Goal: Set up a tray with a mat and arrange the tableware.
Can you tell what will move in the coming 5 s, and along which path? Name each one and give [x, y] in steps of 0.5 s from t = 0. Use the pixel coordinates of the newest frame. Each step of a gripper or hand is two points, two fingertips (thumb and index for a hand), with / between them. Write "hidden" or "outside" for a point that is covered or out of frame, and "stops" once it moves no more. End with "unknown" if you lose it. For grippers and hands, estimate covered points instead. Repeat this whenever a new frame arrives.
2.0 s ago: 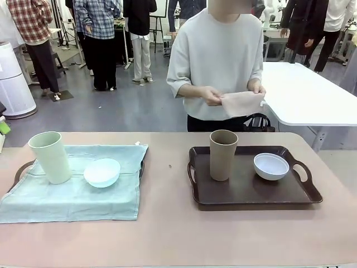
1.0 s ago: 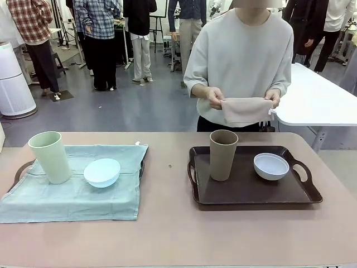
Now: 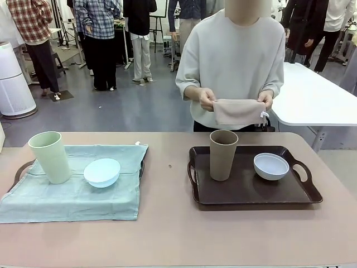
pinkish beige cloth mat: [239, 112] [233, 115] [237, 111] [242, 107] [234, 111] [230, 113] [229, 113] [229, 112] [231, 111] [227, 112] [221, 107]
hand on the left: [216, 100]/[214, 106] [209, 107]/[206, 111] [218, 102]/[218, 107] [228, 98]/[230, 103] [228, 90]/[228, 96] [227, 85]/[227, 92] [226, 86]/[227, 92] [226, 87]/[227, 93] [216, 87]/[216, 94] [199, 81]/[196, 89] [205, 66]/[207, 73]
hand on the right: [259, 100]/[265, 103] [249, 100]/[255, 103] [246, 91]/[252, 94] [243, 82]/[250, 84] [235, 84]/[239, 88] [230, 85]/[233, 90] [232, 85]/[233, 89] [233, 84]/[233, 88] [246, 88]/[248, 92] [266, 100]/[271, 105] [260, 111]/[264, 116]
robot's left gripper: outside outside outside outside outside [51, 126]/[33, 131] [100, 149]/[87, 142] [104, 152]/[94, 142] [110, 153]/[100, 143] [155, 154]/[155, 144] [168, 161]/[175, 152]
robot's right gripper: outside outside outside outside outside outside outside outside outside/[351, 147] [321, 144]/[289, 144] [312, 149]/[282, 146]

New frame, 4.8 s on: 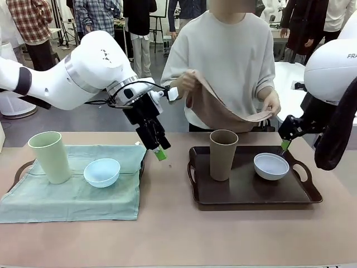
pinkish beige cloth mat: [221, 111] [221, 100] [225, 105] [228, 108] [230, 110] [231, 112] [233, 114] [233, 112] [234, 109] [235, 99] [233, 84]
hand on the left: [195, 73]/[197, 81] [221, 56]/[223, 60] [230, 65]/[234, 67] [229, 75]/[234, 73] [230, 78]/[232, 78] [230, 80]/[231, 83] [230, 82]/[229, 87] [214, 79]/[215, 85] [198, 76]/[200, 84] [189, 67]/[192, 72] [184, 38]/[188, 44]
hand on the right: [264, 109]/[269, 113] [254, 113]/[256, 119] [239, 81]/[238, 90] [240, 82]/[239, 87] [240, 82]/[238, 87] [239, 82]/[237, 87] [238, 82]/[236, 88] [257, 83]/[255, 90] [276, 84]/[274, 92] [289, 72]/[285, 80] [294, 45]/[288, 51]
robot's left gripper: [164, 160]/[169, 149] [181, 154]/[183, 144] [192, 147]/[188, 135] [191, 145]/[187, 134] [197, 157]/[198, 142] [202, 162]/[205, 147] [210, 164]/[210, 150] [213, 171]/[213, 157] [219, 172]/[219, 157] [222, 174]/[222, 159] [225, 174]/[226, 161]
robot's right gripper: [315, 149]/[284, 148] [308, 150]/[279, 147] [306, 150]/[277, 146] [306, 151]/[277, 146] [304, 155]/[276, 150] [302, 153]/[275, 149] [305, 158]/[278, 154] [304, 164]/[279, 161] [301, 171]/[276, 168] [294, 166]/[269, 163] [286, 168]/[267, 165]

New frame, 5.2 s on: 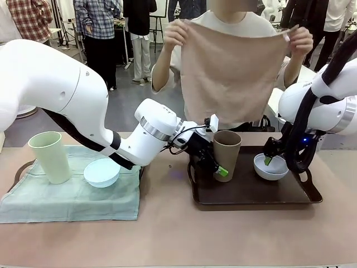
tall brown cup: [226, 155] [227, 156] [230, 148] [235, 128] [237, 110] [236, 103] stops
pale lavender bowl: [271, 166] [267, 167] [267, 160] [272, 144] [282, 127] [289, 119] stops
pinkish beige cloth mat: [232, 77] [232, 86] [233, 93] [235, 96] [237, 106] [245, 128] [255, 143] [255, 164] [256, 181] [256, 187] [256, 186]
hand on the left: [184, 23]/[187, 29] [192, 33]/[196, 38] [195, 45]/[200, 48] [192, 57]/[197, 62] [189, 80]/[193, 86] [192, 115]/[194, 121] [194, 141]/[197, 147] [199, 173]/[202, 179] [195, 177]/[193, 189] [189, 157]/[183, 169] [191, 138]/[187, 145]
hand on the right: [295, 31]/[289, 36] [288, 35]/[283, 41] [287, 44]/[283, 50] [293, 60]/[289, 65] [297, 77]/[295, 82] [310, 106]/[308, 113] [327, 130]/[322, 137] [337, 165]/[342, 169] [324, 168]/[326, 175] [298, 151]/[299, 158] [277, 126]/[281, 132]
robot's left gripper: [229, 171]/[229, 167] [229, 172]/[229, 165] [230, 171]/[230, 165] [235, 154]/[235, 140] [236, 131]/[235, 116] [234, 128]/[231, 112] stops
robot's right gripper: [279, 169]/[273, 168] [278, 169]/[277, 169] [279, 169]/[278, 169] [282, 153]/[281, 153] [302, 122]/[301, 122] [308, 119]/[307, 119] stops

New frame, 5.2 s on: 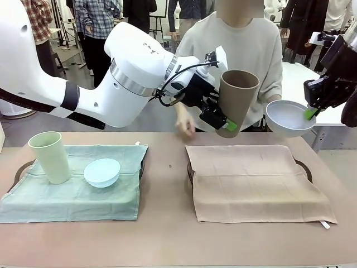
tall brown cup: [237, 103] [233, 112] [229, 122] [227, 139] [226, 147] [226, 149] [226, 157] stops
pale lavender bowl: [291, 118] [288, 127] [285, 137] [277, 152] [273, 160] [272, 163] [270, 171] stops
hand on the left: [194, 132]/[190, 137] [189, 131]/[186, 136] [186, 129]/[182, 133] [187, 121]/[184, 127] [183, 118]/[180, 125] [176, 117]/[173, 125] [173, 119]/[171, 127] [174, 121]/[172, 128] [174, 122]/[172, 130] [175, 126]/[173, 132] [177, 130]/[173, 135]
hand on the right: [271, 114]/[274, 121] [262, 122]/[266, 128] [256, 129]/[260, 134] [256, 130]/[260, 134] [250, 130]/[254, 134] [240, 129]/[243, 134] [237, 129]/[240, 135] stops
robot's left gripper: [235, 128]/[232, 112] [235, 128]/[232, 112] [227, 147]/[226, 132] [225, 162]/[225, 147] [229, 166]/[229, 151] [228, 169]/[228, 155] [227, 176]/[228, 162] [227, 179]/[228, 163] [220, 178]/[221, 163] [188, 182]/[187, 167] [157, 167]/[152, 151]
robot's right gripper: [308, 118]/[307, 118] [308, 118]/[307, 118] [301, 141]/[300, 141] [293, 154]/[292, 154] [287, 159]/[286, 159] [287, 163]/[286, 163] [284, 170]/[283, 170] [295, 168]/[273, 168] [302, 158]/[282, 158] [321, 146]/[296, 145] [321, 144]/[296, 144]

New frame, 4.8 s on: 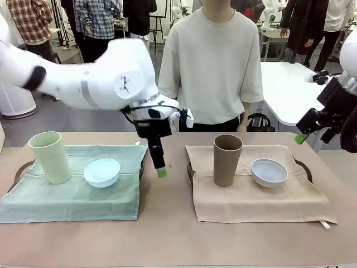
robot's left gripper: [163, 176]/[161, 160] [155, 156]/[143, 141] [156, 153]/[141, 138] [156, 154]/[140, 139] [156, 153]/[140, 139] [151, 154]/[136, 140] [93, 143]/[77, 133] [23, 119]/[8, 117] [6, 122]/outside [6, 121]/outside outside
robot's right gripper: [323, 142]/[298, 142] [319, 147]/[294, 148] [319, 148]/[293, 149] [319, 148]/[293, 148] [319, 148]/[293, 148] [319, 148]/[294, 148] [339, 148]/[311, 145] [350, 151]/[323, 144] [355, 149]/[330, 136] outside/[334, 136] outside

